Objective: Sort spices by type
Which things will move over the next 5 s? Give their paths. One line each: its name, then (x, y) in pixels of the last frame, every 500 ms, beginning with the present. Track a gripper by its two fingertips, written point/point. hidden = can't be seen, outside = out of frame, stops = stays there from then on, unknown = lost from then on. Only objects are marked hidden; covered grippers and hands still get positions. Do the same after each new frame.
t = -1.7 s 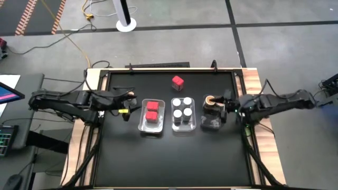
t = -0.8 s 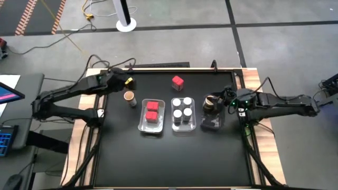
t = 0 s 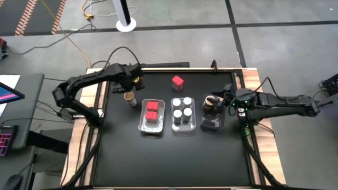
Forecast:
robot's left gripper: (127, 92)/(137, 90) (129, 89)/(138, 88) (127, 86)/(137, 85) (125, 84)/(136, 83) (124, 88)/(136, 87) (125, 96)/(137, 94) (126, 101)/(137, 98) (127, 101)/(135, 99) (129, 100)/(136, 104) (125, 102)/(124, 110) (131, 98)/(127, 106)

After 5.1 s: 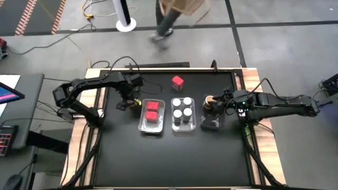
glass spice jar with wooden lid: (133, 103) (135, 101) (136, 101) (137, 99) (137, 99) (137, 98) stops
robot's left gripper: (131, 97)/(127, 105) (134, 94)/(131, 103) (134, 93)/(132, 102) (135, 93)/(133, 101) (136, 92)/(135, 101) (135, 92)/(134, 102) (134, 86)/(133, 98) (133, 88)/(135, 98) (131, 88)/(136, 98) (132, 88)/(138, 96) (131, 90)/(138, 98)

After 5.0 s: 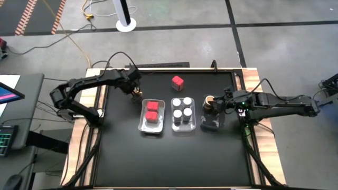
glass spice jar with wooden lid: (137, 96) (137, 95) (138, 93) (140, 86) (147, 81) (160, 88) (174, 95) (183, 99) stops
robot's left gripper: (131, 90)/(138, 98) (133, 89)/(140, 97) (134, 90)/(139, 96) (139, 78)/(145, 84) (141, 74)/(145, 81) (151, 80)/(154, 89) (174, 86)/(176, 96) (184, 95)/(186, 105) stops
robot's right gripper: (208, 102)/(213, 99) (208, 102)/(213, 99) (208, 102)/(213, 99) (208, 102)/(213, 99) (210, 104)/(216, 99) (206, 99)/(211, 94) (208, 93)/(211, 84) (196, 99)/(198, 89) (186, 105)/(187, 94) (182, 106)/(183, 96) (182, 106)/(183, 95)

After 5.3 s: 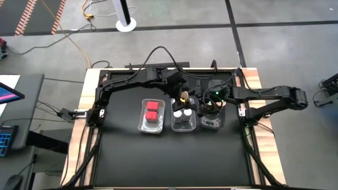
glass spice jar with wooden lid: (183, 99) (183, 99) (184, 100) (184, 100) (185, 100) (199, 95) (216, 96) (224, 97) (223, 99) (224, 99) (221, 98)
robot's left gripper: (183, 94)/(185, 104) (183, 94)/(185, 104) (184, 95)/(186, 105) (184, 95)/(187, 105) (184, 93)/(187, 105) (185, 86)/(187, 99) (193, 87)/(196, 100) (199, 85)/(202, 98) (208, 86)/(212, 97) (214, 92)/(216, 105) (215, 93)/(217, 106)
robot's right gripper: (182, 106)/(183, 95) (182, 107)/(183, 94) (182, 107)/(183, 95) (182, 106)/(183, 96) (182, 106)/(183, 96) (195, 100)/(197, 90) (212, 98)/(214, 90) (223, 100)/(226, 91) (218, 101)/(220, 91) (221, 104)/(221, 92) (218, 102)/(218, 91)

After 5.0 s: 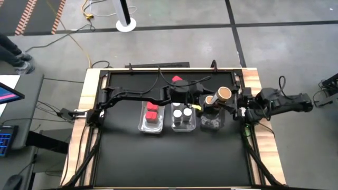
glass spice jar with wooden lid: (221, 98) (217, 98) (216, 98) (216, 99) (215, 99) (215, 100) (214, 100) (214, 101) (214, 103) stops
robot's left gripper: (215, 93)/(217, 106) (215, 97)/(216, 107) (215, 99)/(216, 108) (214, 97)/(216, 107) (213, 99)/(214, 109) (212, 100)/(214, 109) (211, 101)/(213, 110) (211, 101)/(212, 111) (210, 104)/(211, 114) stops
robot's right gripper: (218, 102)/(218, 91) (215, 103)/(215, 91) (214, 104)/(213, 92) (219, 104)/(219, 91) (231, 100)/(232, 87) (229, 98)/(230, 85) (229, 101)/(230, 86) (219, 104)/(219, 87) (217, 108)/(215, 92) (216, 110)/(214, 95) (217, 109)/(215, 98)

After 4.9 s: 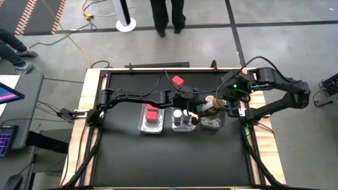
glass spice jar with wooden lid: (213, 106) (218, 103) (223, 100) (226, 102) (213, 115) (210, 117) (207, 117) stops
robot's left gripper: (210, 105)/(211, 115) (209, 104)/(210, 115) (203, 100)/(204, 113) (178, 98)/(179, 110) (160, 94)/(161, 108) stops
robot's right gripper: (217, 109)/(215, 98) (217, 109)/(215, 98) (226, 105)/(226, 93) (225, 107)/(227, 96) (212, 118)/(215, 108) (209, 120)/(211, 110) (207, 120)/(209, 110) (204, 121)/(206, 111) (204, 121)/(206, 111) (204, 122)/(206, 110) (206, 119)/(208, 106)

